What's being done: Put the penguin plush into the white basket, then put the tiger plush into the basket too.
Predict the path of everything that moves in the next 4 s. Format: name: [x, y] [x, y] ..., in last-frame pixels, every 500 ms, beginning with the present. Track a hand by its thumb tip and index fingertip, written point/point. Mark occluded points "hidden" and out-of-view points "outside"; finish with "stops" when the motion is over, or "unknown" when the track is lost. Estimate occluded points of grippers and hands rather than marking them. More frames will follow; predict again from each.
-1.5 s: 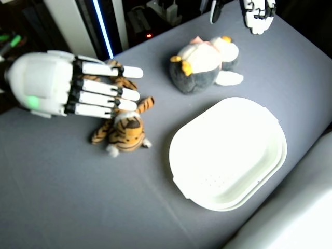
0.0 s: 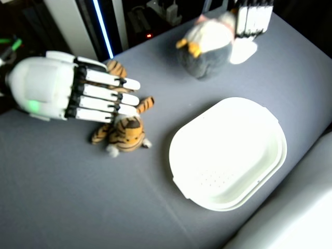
grey and white penguin plush: [214, 45] [243, 72] [264, 101] [266, 105] stops
orange striped tiger plush: [121, 112] [121, 112] [121, 112] [121, 112] [121, 112] [136, 113] [153, 114] [189, 144] [211, 156]
left robot hand: [107, 69]/[139, 86] [106, 70]/[137, 89] [107, 70]/[137, 88] [101, 59]/[135, 59] [107, 70]/[137, 80] [124, 72]/[152, 80] [142, 73]/[168, 75] [182, 105]/[220, 114] [164, 85]/[208, 97]
right robot hand: [224, 23]/[239, 38] [251, 42]/[276, 63] [252, 63]/[291, 79] [233, 45]/[269, 42] [221, 33]/[261, 22] [220, 33]/[257, 25] [219, 34]/[254, 28] [221, 39]/[247, 36] [223, 36]/[254, 28]

